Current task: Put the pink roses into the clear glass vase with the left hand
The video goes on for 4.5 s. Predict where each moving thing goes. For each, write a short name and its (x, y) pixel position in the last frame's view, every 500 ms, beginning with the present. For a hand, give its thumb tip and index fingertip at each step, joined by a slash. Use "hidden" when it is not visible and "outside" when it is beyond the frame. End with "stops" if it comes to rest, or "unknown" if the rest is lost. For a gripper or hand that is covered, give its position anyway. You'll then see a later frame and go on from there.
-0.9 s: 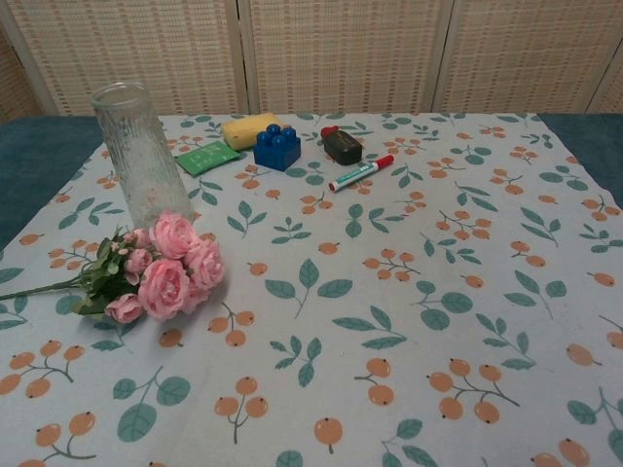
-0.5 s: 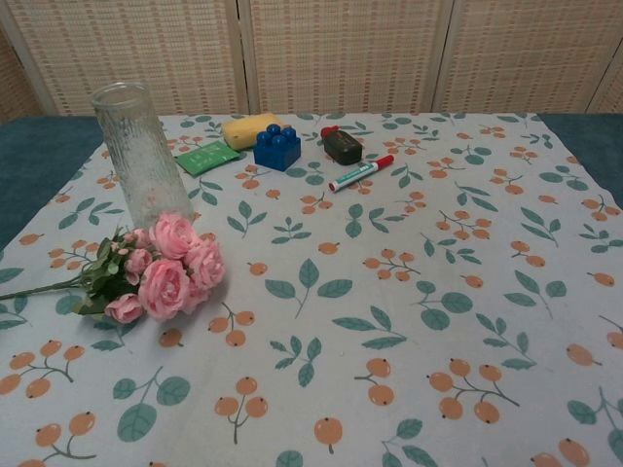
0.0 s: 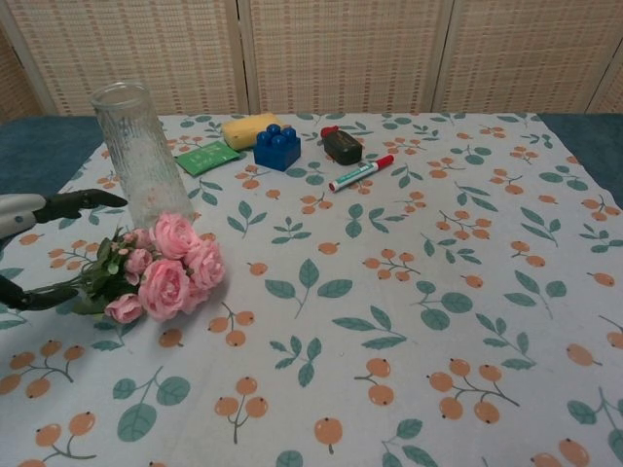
pink rose bouquet: (148, 270) (148, 272) (143, 264) (64, 95) (54, 13) (115, 15) (133, 12) (148, 23) (131, 34) (124, 40)
left robot hand: (77, 291)/(127, 202) (135, 291)/(173, 213) (128, 275)/(159, 220) outside outside outside outside (144, 9)/(146, 0) (120, 60)/(103, 11) (103, 108)/(71, 28)

